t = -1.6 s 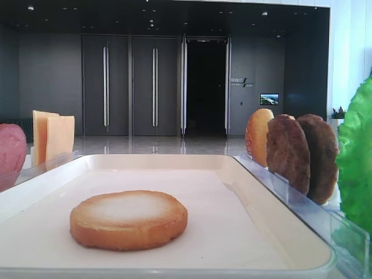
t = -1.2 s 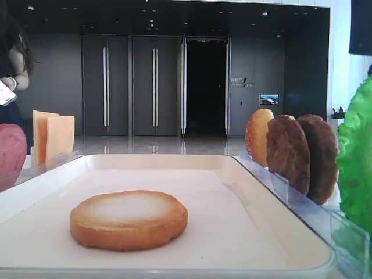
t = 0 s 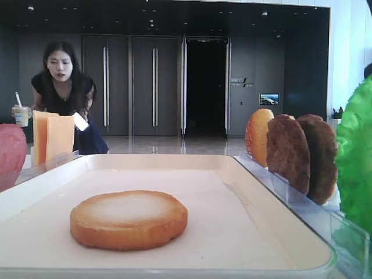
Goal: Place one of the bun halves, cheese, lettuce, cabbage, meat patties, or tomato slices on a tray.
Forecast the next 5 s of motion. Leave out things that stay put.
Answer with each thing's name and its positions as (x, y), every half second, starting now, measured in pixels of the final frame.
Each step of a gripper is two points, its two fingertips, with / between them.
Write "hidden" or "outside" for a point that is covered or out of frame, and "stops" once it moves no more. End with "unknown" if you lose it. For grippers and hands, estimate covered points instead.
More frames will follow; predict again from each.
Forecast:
green lettuce leaf: (365, 160) (356, 148) (302, 98) (188, 60) (88, 73) (73, 107) (93, 124) (105, 136) (101, 158) (102, 160) (106, 171)
robot's right gripper: outside outside (300, 10)/(307, 15) outside (111, 21)/(117, 28) (98, 62)/(103, 68) (122, 75)/(126, 80) (126, 95)/(130, 101) (124, 116)/(128, 122) (124, 117)/(127, 122) (129, 125)/(132, 130)

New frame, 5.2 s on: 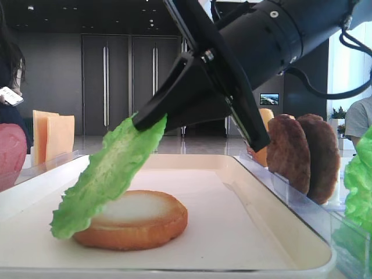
green lettuce leaf: (108, 176) (113, 180) (120, 189) (128, 197) (130, 202) (130, 206) stops
robot's right gripper: (132, 131)/(136, 136) (139, 139)/(144, 144) (136, 136)/(156, 157) (129, 131)/(169, 171) (154, 129)/(198, 158) (176, 60)/(223, 93) (285, 62)/(332, 71) (353, 53)/outside outside stops

